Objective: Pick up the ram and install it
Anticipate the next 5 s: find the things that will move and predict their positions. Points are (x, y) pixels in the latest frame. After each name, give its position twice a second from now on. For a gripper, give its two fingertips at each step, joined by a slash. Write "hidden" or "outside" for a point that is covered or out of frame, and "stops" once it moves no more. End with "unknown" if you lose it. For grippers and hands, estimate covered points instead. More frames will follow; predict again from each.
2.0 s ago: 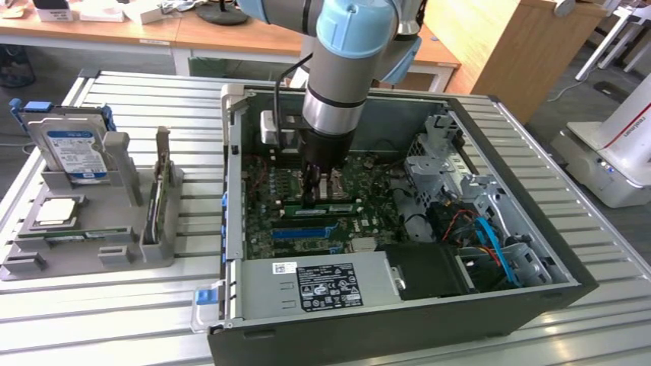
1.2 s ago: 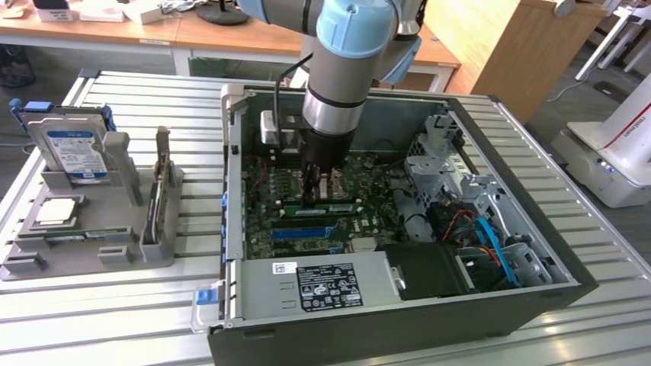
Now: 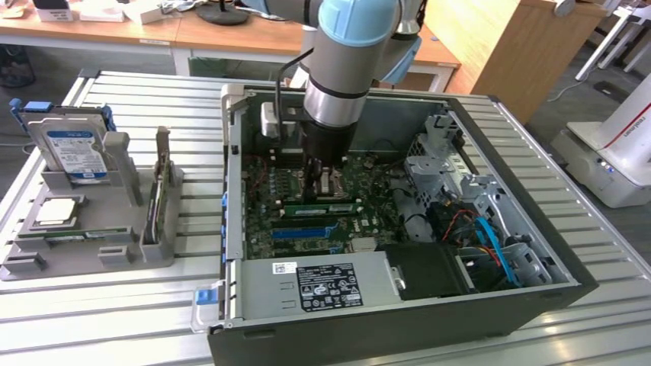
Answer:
black robot gripper: (309, 202)/(309, 199) (310, 201)/(310, 198) (310, 200)/(310, 197) (310, 199)/(310, 196) (316, 199)/(316, 196) (323, 199)/(323, 196) (329, 199)/(329, 196) stops

